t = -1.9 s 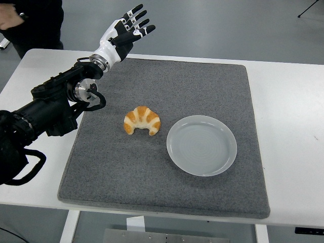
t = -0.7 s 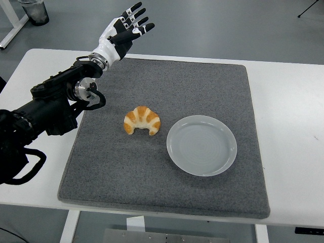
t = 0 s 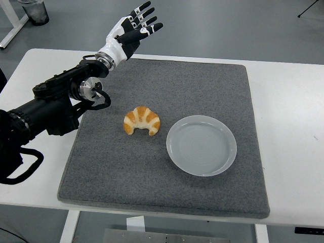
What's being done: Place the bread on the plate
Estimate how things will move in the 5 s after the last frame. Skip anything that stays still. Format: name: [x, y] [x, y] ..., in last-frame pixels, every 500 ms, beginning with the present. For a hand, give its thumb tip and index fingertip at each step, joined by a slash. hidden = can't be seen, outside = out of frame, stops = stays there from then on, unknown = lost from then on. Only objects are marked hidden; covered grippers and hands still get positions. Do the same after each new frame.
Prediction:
croissant: [142, 119] [142, 119] [142, 119] [142, 119] [142, 119] [142, 119] [142, 120] [143, 118] [143, 106] [135, 99] [114, 64]
black and white robot hand: [162, 25]/[150, 3] [161, 29]/[157, 3] [145, 61]/[157, 27] [130, 101]/[152, 64] [134, 117]/[154, 81] [136, 131]/[154, 96] [142, 133]/[158, 102] [146, 127]/[156, 111] [146, 114]/[156, 99] [138, 107]/[148, 92] [119, 72]/[127, 55]

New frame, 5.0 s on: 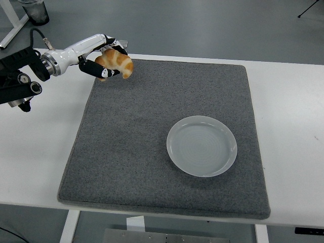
croissant: [114, 64] [171, 34] [197, 95] [210, 134] [208, 141] [204, 141] [205, 136] stops
black and white robot hand: [119, 72]/[127, 55] [174, 47]/[189, 27] [199, 105]/[217, 92] [210, 143]/[230, 133] [208, 150]/[225, 141] [204, 150]/[221, 140] [206, 146]/[222, 132] [201, 150]/[228, 120] [207, 119]/[231, 80] [202, 62]/[213, 19] [189, 17]/[181, 0]

